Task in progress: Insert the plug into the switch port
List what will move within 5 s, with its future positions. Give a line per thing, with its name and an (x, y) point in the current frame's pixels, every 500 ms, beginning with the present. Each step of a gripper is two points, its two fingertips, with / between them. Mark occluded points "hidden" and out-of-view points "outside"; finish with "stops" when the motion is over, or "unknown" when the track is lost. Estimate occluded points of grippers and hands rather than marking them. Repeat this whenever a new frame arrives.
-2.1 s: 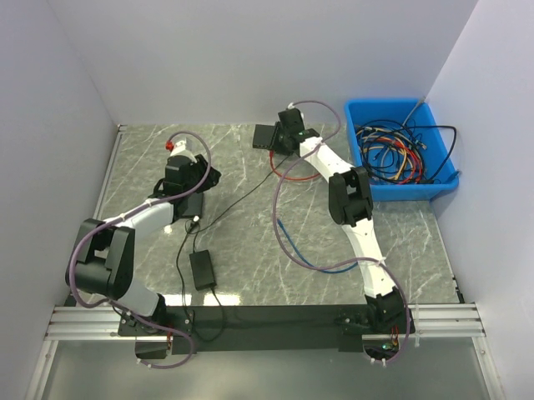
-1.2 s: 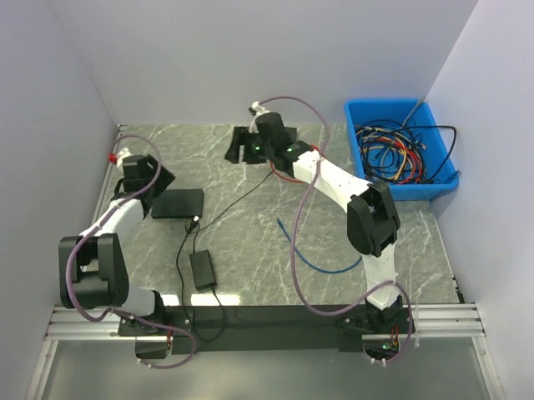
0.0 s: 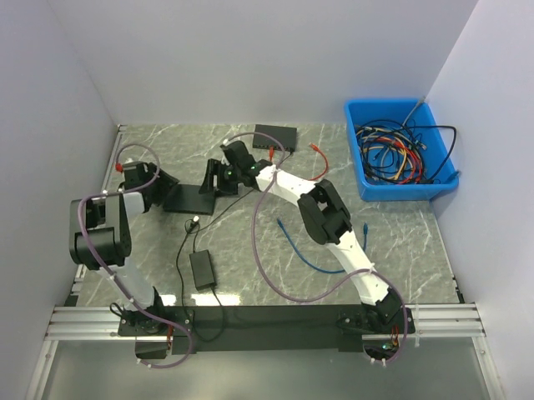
black network switch: (189, 199) (228, 180) (226, 187) stops
blue ethernet cable: (324, 252) (324, 252) (324, 252) (324, 252) (324, 252) (324, 252) (324, 252) (327, 252) (339, 252) (348, 252) (345, 251)
black power adapter with cord: (203, 269) (203, 269) (203, 269) (203, 269) (203, 269) (203, 269) (203, 269) (208, 269) (237, 267) (251, 265) (251, 265)
robot's left gripper: (169, 193)/(178, 181) (203, 191)/(213, 180) (201, 197)/(212, 185) (196, 199)/(208, 188) (190, 195)/(202, 184) (189, 204)/(201, 194) (208, 216)/(219, 209) (254, 222)/(265, 217) (313, 226)/(324, 222) (315, 214)/(330, 210) (277, 208)/(295, 205)
robot's right gripper: (199, 194)/(214, 196) (222, 154)/(236, 160) (223, 167)/(237, 170) (242, 165)/(259, 165) (276, 221)/(291, 219) (281, 230)/(287, 229) (290, 236)/(294, 235) (296, 231)/(299, 231) (305, 226)/(318, 225) (314, 228)/(335, 230) (310, 226)/(329, 228)

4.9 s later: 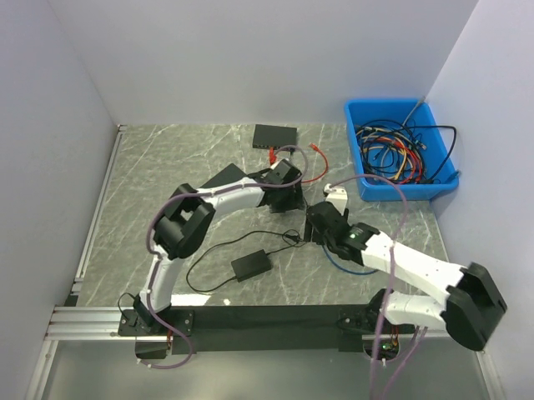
blue ethernet cable: (348, 252) (335, 247) (321, 241) (307, 236) (294, 237) (290, 236) (288, 233) (286, 232) (284, 233) stops
robot's left gripper: (285, 210)/(302, 207) (265, 194)/(283, 190) (251, 192)/(269, 188) (224, 182)/(242, 176) (244, 178)/(254, 178) (252, 181)/(257, 181) (254, 183)/(259, 184) (258, 183)/(261, 184) (257, 183)/(260, 185) (256, 184)/(258, 185) (252, 181)/(254, 181)
robot's right gripper: (309, 230)/(329, 232) (315, 220)/(324, 221) (319, 220)/(319, 220) (284, 223)/(284, 223) (277, 230)/(277, 230) (273, 227)/(273, 227) (270, 223)/(270, 223) (266, 218)/(266, 218) (260, 216)/(260, 216) (262, 214)/(262, 214) (261, 220)/(272, 207)

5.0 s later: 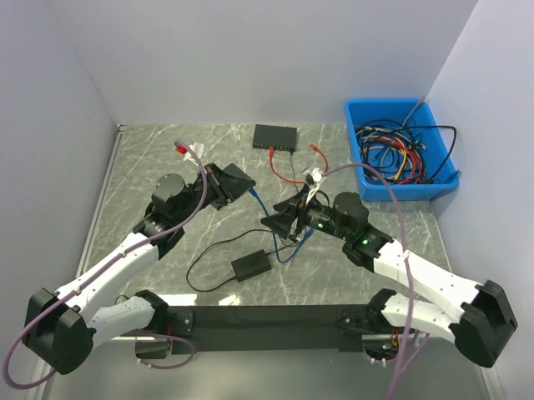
blue ethernet cable: (281, 233) (282, 235) (283, 236) (283, 236) (283, 237) (283, 243) (278, 245) (276, 243) (275, 239) stops
robot's left gripper: (252, 181)/(254, 181) (257, 184)/(259, 184) (258, 186)/(259, 186) (258, 186)/(259, 186) (254, 187)/(262, 185) (241, 183)/(255, 179) (205, 170)/(221, 160) (196, 178)/(208, 167) (205, 175)/(215, 166) (211, 176)/(220, 168) (211, 176)/(220, 168)
robot's right gripper: (261, 219)/(272, 207) (262, 196)/(272, 188) (257, 201)/(266, 194) (257, 197)/(258, 195) (256, 198)/(258, 196) (259, 209)/(262, 207) (254, 212)/(256, 211) (242, 209)/(244, 208) (238, 207)/(240, 206) stops

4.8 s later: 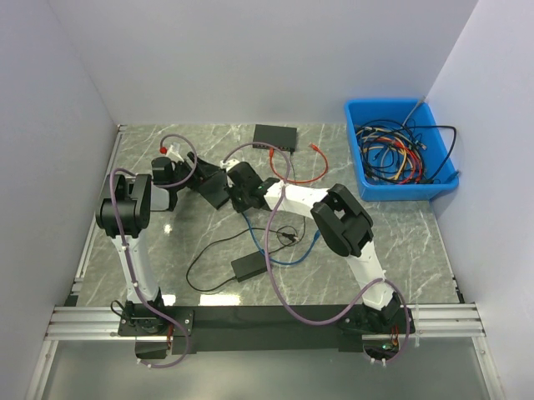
black network switch: (223, 186) (222, 185) (222, 183) (223, 183) (224, 183) (224, 182) (224, 180) (223, 177) (225, 169) (227, 171) (228, 172)
blue ethernet cable: (275, 238) (274, 236) (273, 235) (273, 236) (274, 236) (274, 235) (273, 233) (271, 231) (264, 225) stops
robot's left gripper: (211, 176)/(220, 168) (212, 176)/(221, 168) (213, 175)/(221, 168) (216, 174)/(223, 168) (221, 174)/(227, 170) (223, 173)/(228, 171) (224, 169)/(228, 167) (225, 166)/(228, 166) (237, 165)/(238, 165) (242, 171)/(244, 171) (239, 173)/(241, 172)
robot's right gripper: (236, 207)/(237, 206) (234, 205)/(236, 204) (233, 204)/(235, 203) (235, 203)/(236, 202) (236, 203)/(238, 202) (237, 203)/(238, 201) (236, 199)/(238, 198) (234, 197)/(236, 196) (225, 184)/(226, 183) (230, 189)/(232, 188) (226, 190)/(242, 185)

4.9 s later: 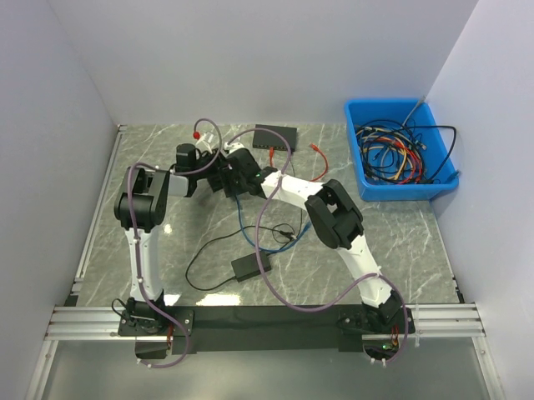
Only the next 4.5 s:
robot's left gripper: (239, 172)/(242, 171) (230, 184)/(234, 182) (214, 176)/(220, 174) (209, 174)/(222, 171) (199, 194)/(214, 191) (187, 203)/(204, 199) (157, 217)/(177, 206) (140, 217)/(162, 204) (143, 198)/(163, 190) (144, 196)/(170, 187)
robot's right gripper: (226, 190)/(242, 184) (231, 183)/(248, 177) (252, 186)/(271, 181) (280, 204)/(300, 200) (295, 211)/(315, 207) (301, 204)/(322, 200) (301, 207)/(321, 203) (300, 207)/(321, 203) (300, 209)/(320, 205) (296, 211)/(317, 206)

